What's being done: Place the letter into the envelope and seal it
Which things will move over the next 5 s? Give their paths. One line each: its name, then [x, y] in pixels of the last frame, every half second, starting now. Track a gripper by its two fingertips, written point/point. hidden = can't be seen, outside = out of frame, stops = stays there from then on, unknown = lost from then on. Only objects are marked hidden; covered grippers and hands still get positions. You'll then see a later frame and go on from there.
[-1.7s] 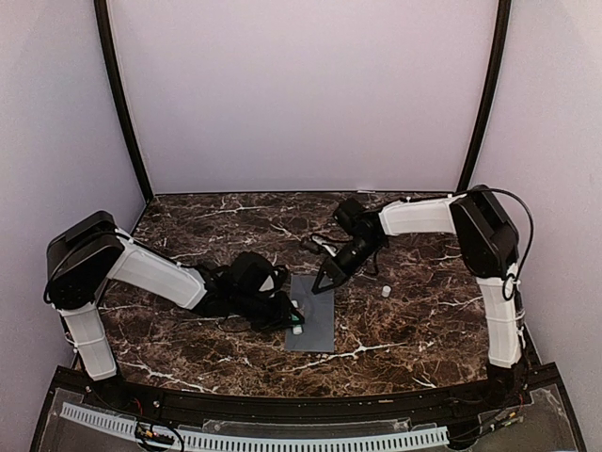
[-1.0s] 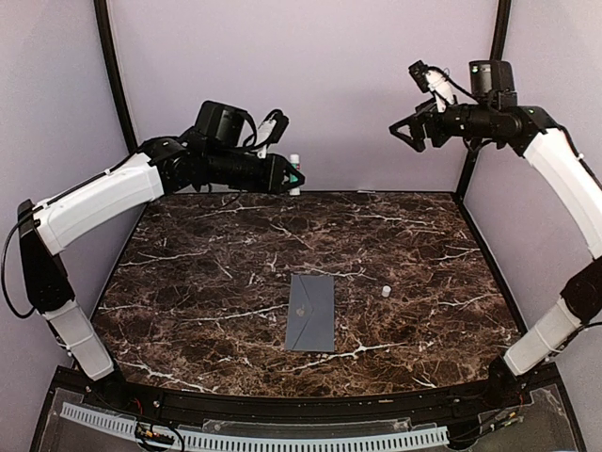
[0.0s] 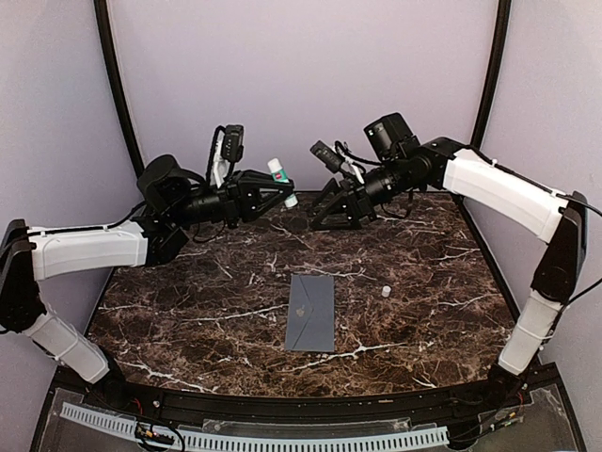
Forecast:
green and white glue stick: [282, 183] [285, 187] [288, 192] [289, 194] [282, 181] [282, 176] [292, 174] [299, 177] [307, 181] [311, 180] [318, 166]
robot's left gripper: [292, 185]/[291, 189] [295, 190]/[293, 193] [297, 195]/[295, 197] [297, 196]/[296, 199] [291, 183]/[293, 183] [287, 179]/[291, 178] [302, 169]/[301, 172] [315, 183]/[314, 185] [318, 185]/[317, 187] [319, 185]/[318, 187] [324, 167]/[328, 168]
robot's right gripper: [312, 227]/[308, 215] [307, 219]/[300, 211] [301, 221]/[294, 215] [293, 222]/[290, 220] [290, 203]/[293, 200] [313, 211]/[325, 196] [331, 224]/[323, 217] [324, 216]/[312, 212] [321, 209]/[312, 207] [317, 206]/[314, 205] [316, 200]/[317, 199]

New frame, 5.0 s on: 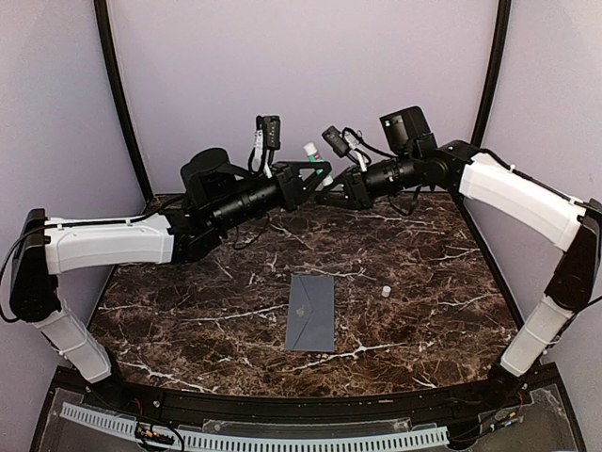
green and white glue stick: [319, 165] [330, 183] [332, 185] [332, 186] [327, 178] [331, 184] [328, 196] [325, 204] stops
robot's left gripper: [324, 167]/[328, 167] [336, 185]/[339, 188] [340, 187]/[341, 191] [341, 187]/[342, 191] [334, 179]/[337, 181] [335, 182]/[341, 183] [336, 192]/[339, 198] [334, 208]/[335, 215] [335, 207]/[336, 213] stops
robot's right gripper: [317, 200]/[319, 198] [350, 205]/[343, 198] [350, 218]/[335, 210] [342, 212]/[335, 209] [330, 196]/[331, 194] [340, 199]/[349, 192] [365, 209]/[359, 198] [340, 228]/[328, 219] [339, 233]/[331, 229] [336, 234]/[329, 230] [333, 233]/[327, 230]

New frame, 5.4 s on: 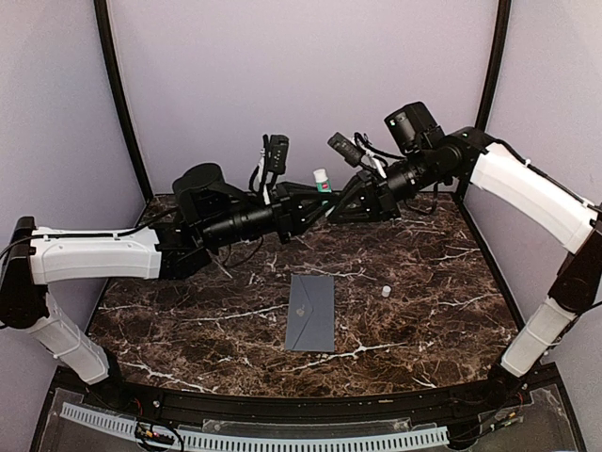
green and white glue stick: [325, 193] [322, 184] [318, 186] [314, 189] [317, 194] [315, 191] [312, 182] [304, 183] [311, 208] [314, 217] [319, 223]
robot's left gripper: [333, 195]/[336, 198] [326, 184]/[331, 184] [315, 181]/[319, 182] [322, 190]/[322, 193] [326, 196]/[325, 199] [325, 194]/[325, 197] [319, 183]/[324, 184] [311, 183]/[315, 184] [317, 206]/[320, 212] [321, 220]/[322, 227] [326, 222]/[327, 228]
robot's right gripper: [328, 220]/[327, 217] [329, 206]/[335, 200] [353, 203]/[353, 192] [335, 228]/[326, 221] [326, 227]/[319, 223] [320, 222]/[317, 220] [317, 207]/[320, 204] [319, 208]/[326, 202] [349, 199]/[345, 189] [329, 211]/[322, 201] [320, 216]/[313, 207]

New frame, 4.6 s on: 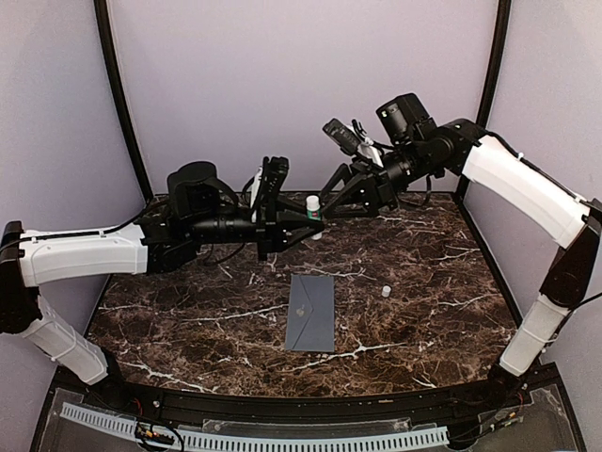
green and white glue stick: [314, 218] [321, 224] [320, 221] [326, 212] [332, 203] [332, 202] [320, 215] [311, 230] stops
robot's left gripper: [321, 219]/[322, 225] [327, 223]/[328, 230] [327, 222]/[328, 228] [328, 213]/[331, 225] [336, 216]/[339, 224] [336, 217]/[338, 221] [319, 232]/[321, 237] [310, 247]/[312, 252] stops
robot's right gripper: [324, 215]/[316, 205] [318, 216]/[312, 209] [313, 209]/[311, 205] [326, 187]/[325, 184] [329, 182]/[327, 180] [336, 183]/[332, 177] [383, 176]/[384, 163] [388, 261]/[394, 248] [387, 289]/[393, 274] [385, 294]/[390, 282] [384, 295]/[388, 286]

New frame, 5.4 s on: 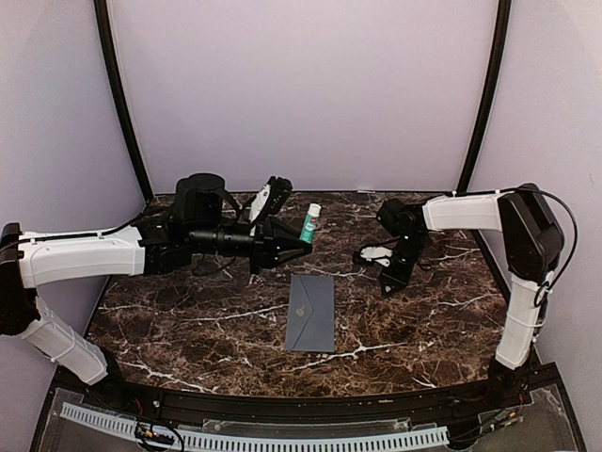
green and white glue stick: [309, 226] [310, 230] [320, 258] [325, 272] [326, 273] [326, 273] [325, 275] [320, 279] [313, 284] [313, 272] [325, 251]
small white glue cap: [386, 291] [386, 287] [367, 251] [353, 243] [344, 251] [340, 255] [337, 260] [331, 264] [322, 269] [323, 258] [333, 236]
robot's left gripper: [309, 243]/[310, 248] [310, 247]/[312, 252] [316, 276]/[318, 282] [319, 284]/[320, 290] [318, 285]/[320, 290] [318, 285]/[320, 290] [317, 288]/[319, 293] [317, 290]/[319, 295] [307, 297]/[308, 302] [311, 274]/[313, 279] [322, 268]/[323, 273]
robot's right gripper: [385, 294]/[388, 287] [384, 289]/[386, 285] [368, 236]/[369, 232] [353, 245]/[353, 242] [347, 251]/[347, 248] [343, 255]/[342, 252] [342, 262]/[340, 259] [336, 264]/[335, 261] [323, 272]/[323, 269] [319, 272]/[322, 266] [364, 225]/[360, 211]

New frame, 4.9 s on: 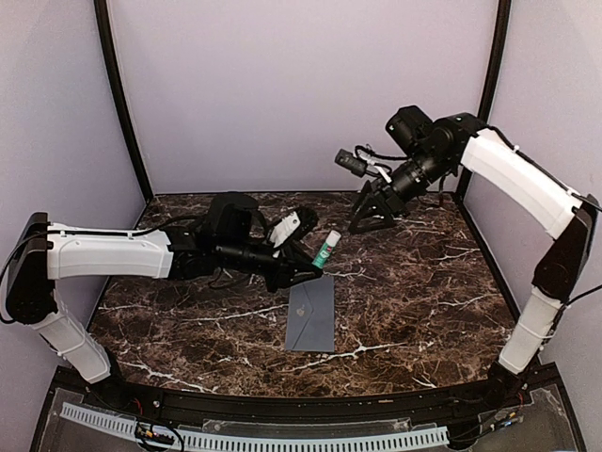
green and white glue stick: [325, 252] [326, 249] [327, 246] [326, 244] [323, 249] [323, 253] [325, 256] [317, 261] [276, 290] [262, 315] [261, 327]
small white glue cap: [333, 237] [334, 232] [334, 229] [332, 227] [327, 232] [327, 236] [329, 239] [320, 245] [284, 275] [271, 303] hidden
robot's left gripper: [318, 268]/[321, 273] [325, 264]/[325, 269] [325, 265]/[325, 269] [324, 261]/[324, 265] [324, 252]/[325, 258] [326, 246]/[329, 253] [333, 248]/[334, 250] [327, 249]/[330, 250] [275, 289]/[280, 291] [256, 318]/[263, 321] [255, 319]/[270, 326]
robot's right gripper: [350, 232]/[350, 221] [353, 226]/[344, 214] [339, 224]/[330, 217] [333, 226]/[326, 221] [325, 230]/[323, 228] [320, 234]/[320, 231] [322, 236]/[321, 234] [345, 214]/[348, 206] [415, 207]/[433, 194] [421, 217]/[443, 207] [420, 220]/[440, 209]

